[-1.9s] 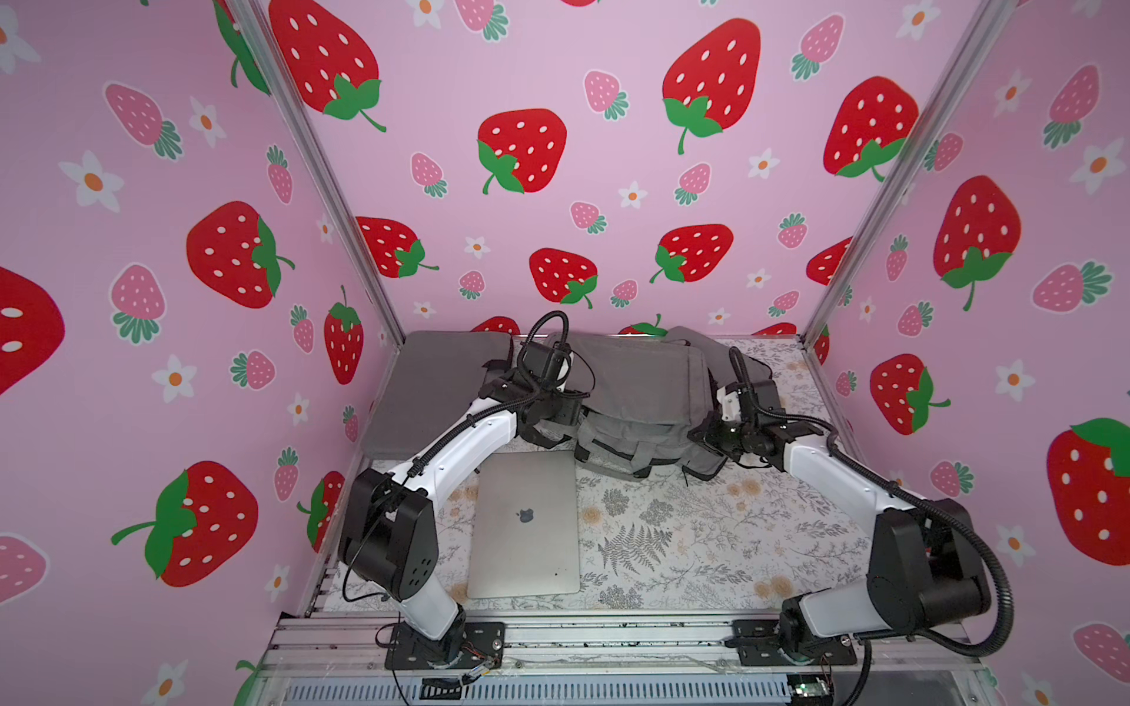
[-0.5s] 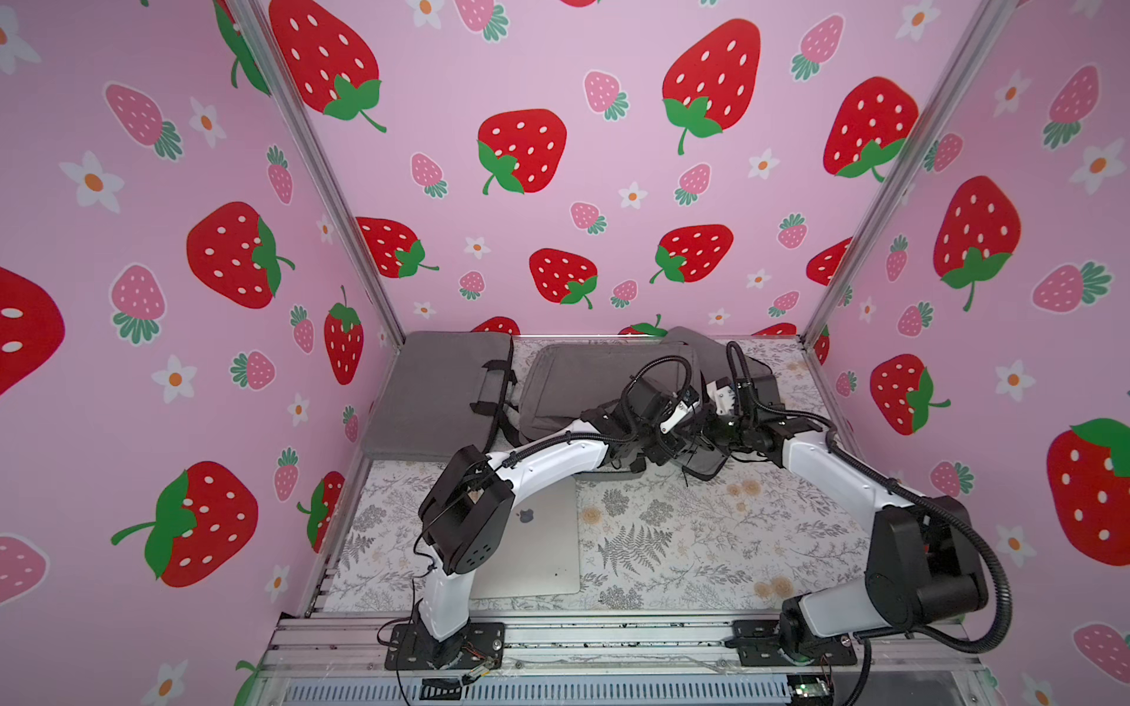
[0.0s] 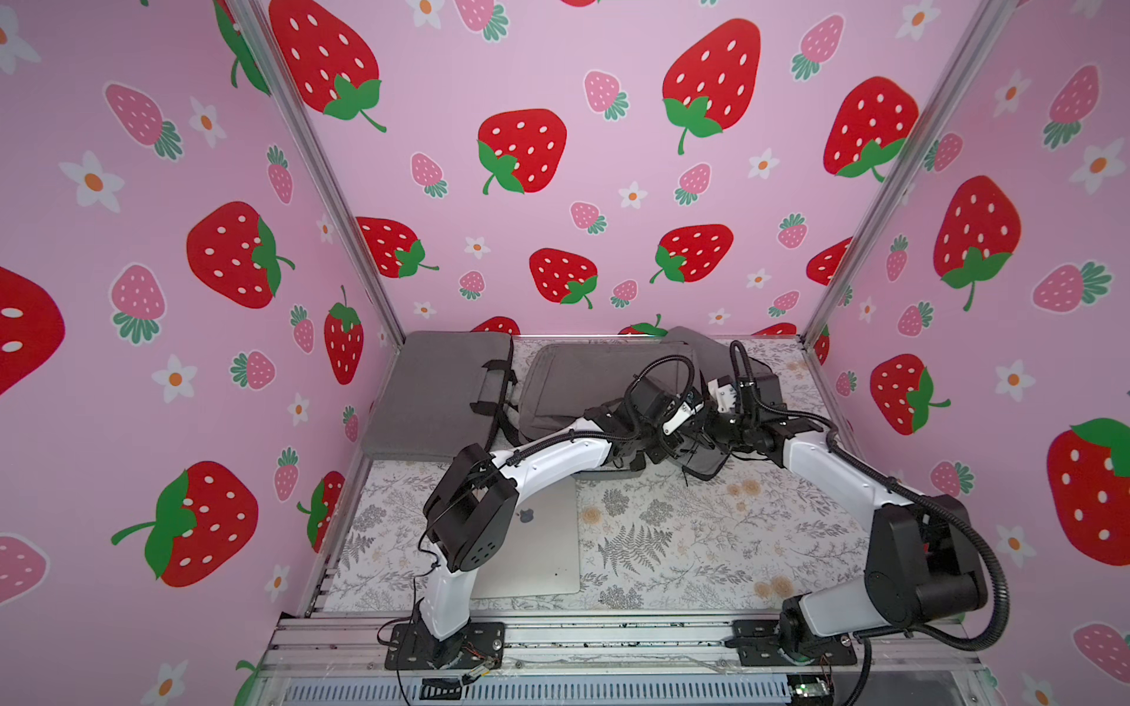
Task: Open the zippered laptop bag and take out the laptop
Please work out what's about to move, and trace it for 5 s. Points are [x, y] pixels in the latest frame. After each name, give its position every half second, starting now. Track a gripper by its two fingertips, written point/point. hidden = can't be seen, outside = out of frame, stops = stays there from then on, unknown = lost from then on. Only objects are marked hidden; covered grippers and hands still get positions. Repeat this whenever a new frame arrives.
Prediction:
robot's right gripper: [673, 424]/[677, 428] [699, 421]/[717, 428] [696, 433]/[704, 433] [686, 421]/[693, 421] [679, 416]/[685, 416] [676, 417]/[681, 417] [678, 416]/[679, 416] [684, 425]/[686, 425] [667, 443]/[669, 442] [655, 453]/[663, 448] [679, 432]/[697, 434]

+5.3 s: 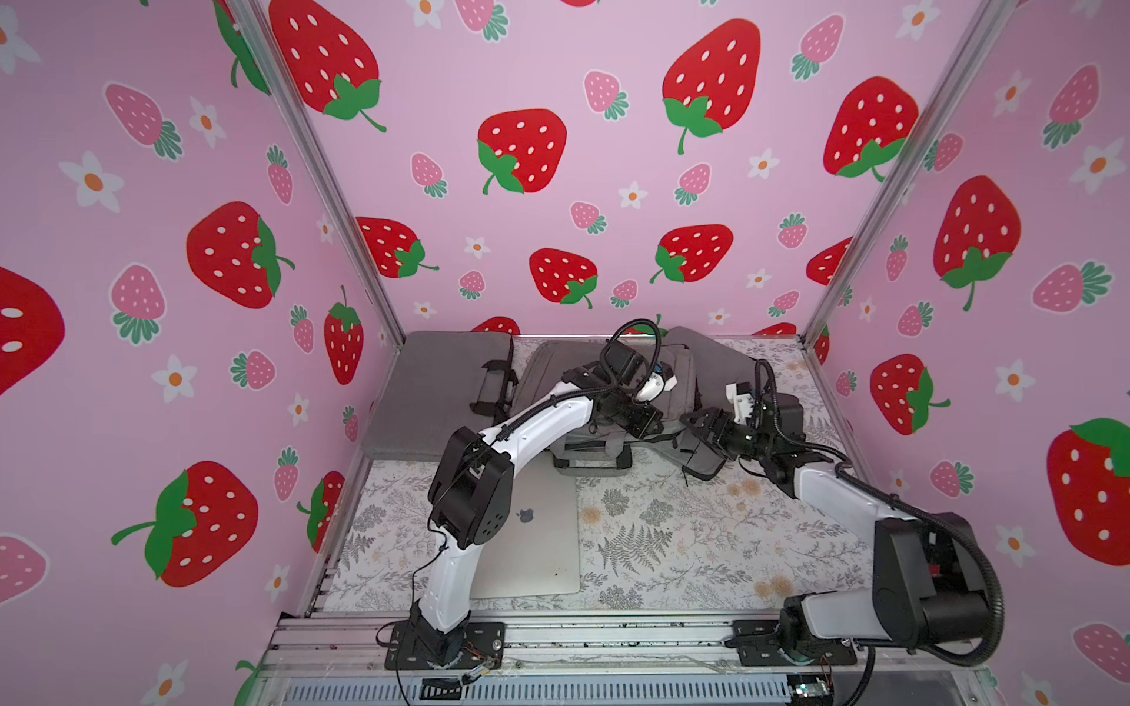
robot's left gripper: [662, 430]/[662, 430] [658, 432]/[663, 436] [642, 420]/[662, 431] [660, 458]/[681, 464] [661, 449]/[681, 453] [661, 442]/[668, 443] [662, 447]/[662, 447] [649, 453]/[649, 453] [614, 460]/[615, 460] [572, 450]/[572, 450] [559, 439]/[559, 439]
robot's right gripper: [681, 418]/[693, 431] [677, 418]/[678, 420] [675, 418]/[676, 419] [672, 421]/[672, 422] [670, 420]/[671, 421] [670, 418]/[670, 419] [670, 420]/[671, 420] [675, 420]/[676, 421] [681, 419]/[681, 420] stops

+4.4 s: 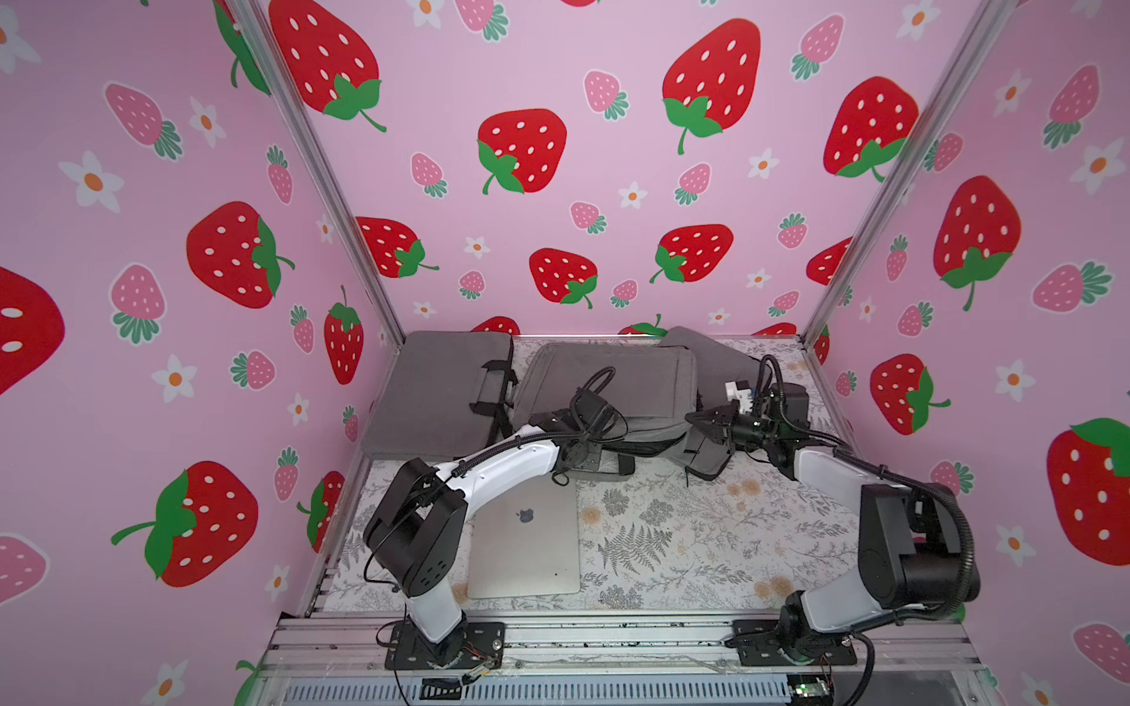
robot's left gripper: [578, 452]/[578, 452] [559, 440]/[559, 440] [568, 445]/[568, 445] [594, 444]/[594, 444] [563, 451]/[563, 451] [525, 441]/[525, 441] [511, 427]/[513, 427] [511, 406]/[532, 408] [563, 410]/[588, 435] [575, 420]/[589, 451] [581, 423]/[583, 426]

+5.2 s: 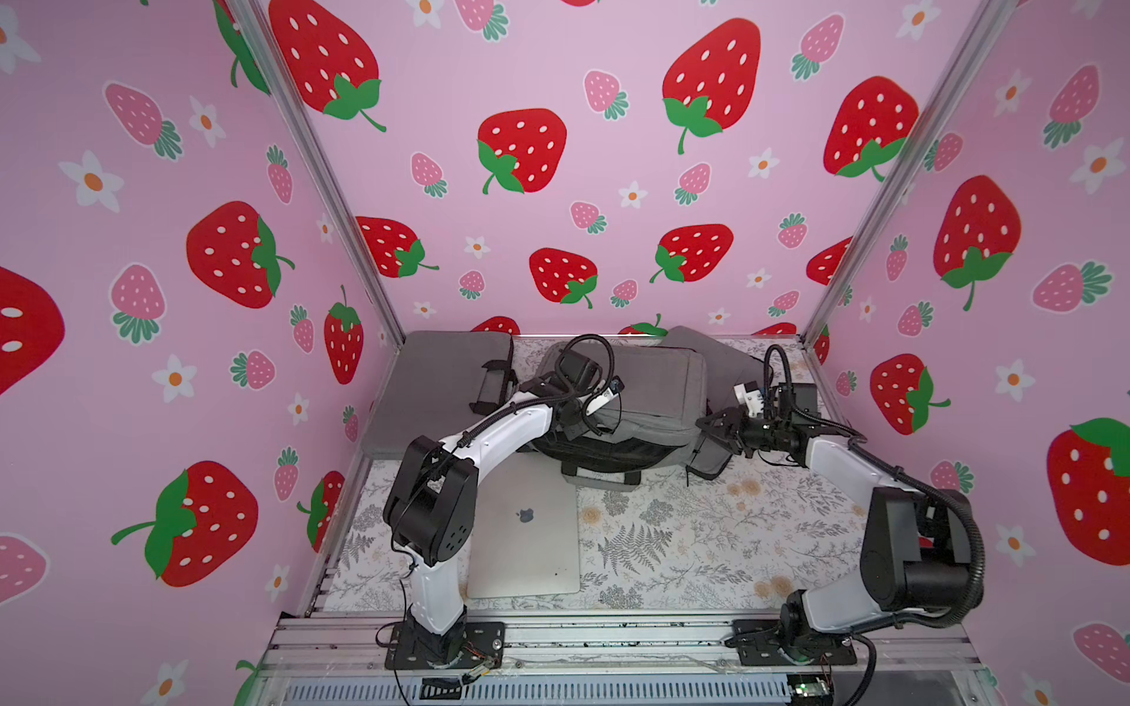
grey zippered laptop bag: [616, 406] [614, 406] [616, 406] [607, 404] [593, 399] [548, 388] [510, 391] [498, 397] stops
silver laptop with black feet: hidden [613, 402] [613, 402] [607, 402] [595, 399] [550, 387] [512, 389] [497, 395] stops
robot's left gripper: [579, 414]/[581, 416] [582, 399]/[584, 400] [593, 402]/[595, 403] [595, 397]/[597, 398] [580, 380]/[582, 381] [529, 363]/[531, 364] [477, 374]/[479, 375] [474, 387]/[477, 387] [485, 385]/[487, 385] [490, 385]/[491, 384] [495, 385]/[497, 384]
robot's right gripper: [698, 423]/[704, 432] [708, 450]/[724, 465] [668, 447]/[682, 460] [669, 435]/[670, 436] [663, 402]/[664, 402] [621, 387]/[622, 388] [575, 383]/[576, 383] [563, 388]/[566, 389] [580, 375]/[597, 382] [539, 405]/[555, 415] [517, 406]/[529, 415]

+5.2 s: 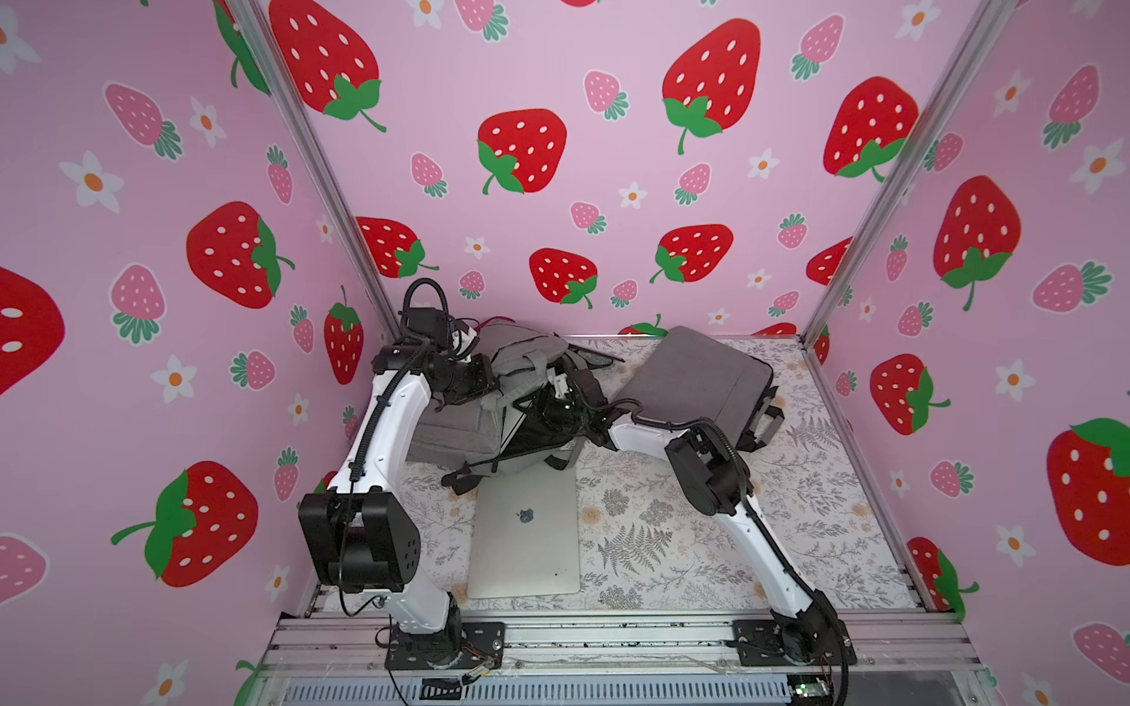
silver laptop with black feet: [494, 397] [493, 400] [494, 404] [498, 408] [500, 408] [500, 408] [500, 408] [505, 409] [510, 410] [521, 413] [547, 411]
robot's left gripper: [497, 385]/[499, 385] [502, 388]/[504, 387] [508, 394]/[510, 393] [513, 395]/[515, 395] [513, 396]/[515, 395] [515, 396]/[517, 396] [517, 397]/[519, 396] [527, 397]/[528, 397] [527, 399]/[529, 399] [526, 401]/[528, 401] [540, 399]/[541, 399]
robot's right gripper: [512, 404]/[521, 413] [505, 403]/[510, 410] [504, 408]/[511, 415] [514, 414]/[528, 424] [525, 410]/[543, 421] [520, 421]/[534, 432] [519, 415]/[529, 423] [510, 418]/[518, 427] [509, 416]/[512, 420] [535, 412]/[538, 414] [565, 408]/[567, 412]

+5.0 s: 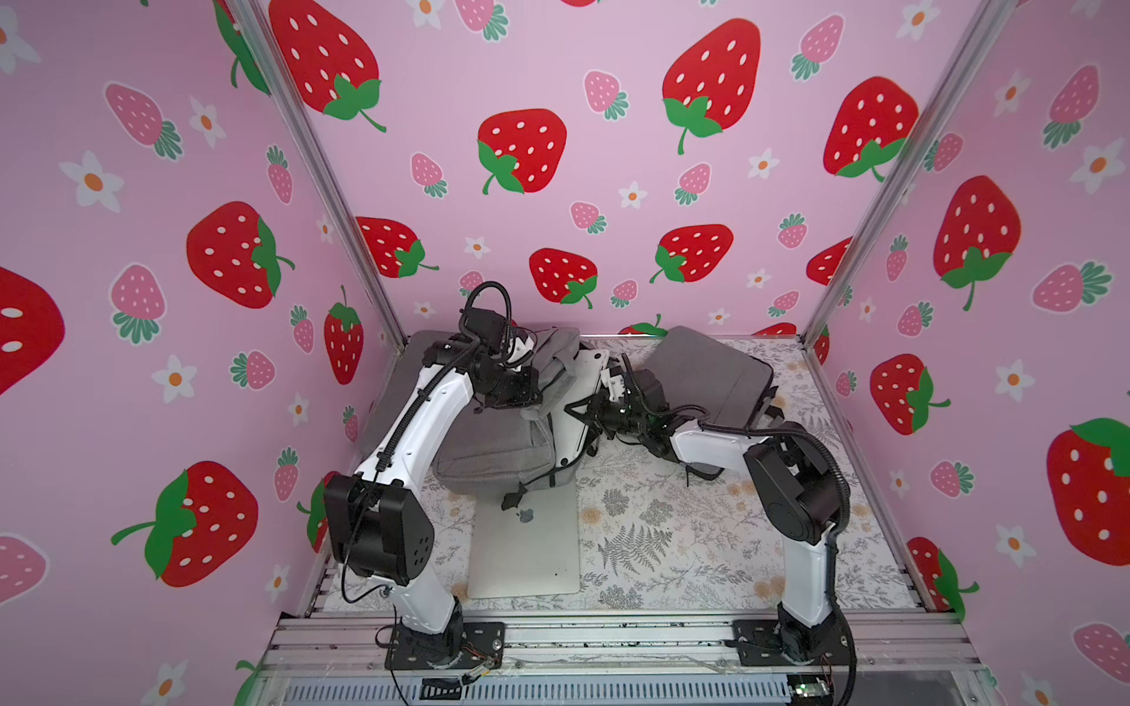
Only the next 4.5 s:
grey zippered laptop bag: [508, 411] [535, 420] [526, 418] [525, 418] [524, 418] [524, 417] [524, 417] [516, 411] [479, 395] [450, 385]
silver laptop with black feet: [547, 411] [558, 415] [560, 418] [584, 427] [599, 432] stops
robot's left gripper: [540, 399]/[541, 399] [562, 412]/[563, 412] [553, 410]/[554, 410] [553, 412]/[569, 411] [478, 390]/[512, 387] [452, 407]/[482, 402] [468, 405]/[478, 403] [464, 399]/[466, 398] [411, 376]/[413, 376] [381, 368]/[383, 368]
robot's right gripper: [565, 408]/[567, 412] [552, 405]/[554, 409] [576, 416]/[579, 419] [611, 421]/[613, 425] [621, 428]/[623, 432] stops

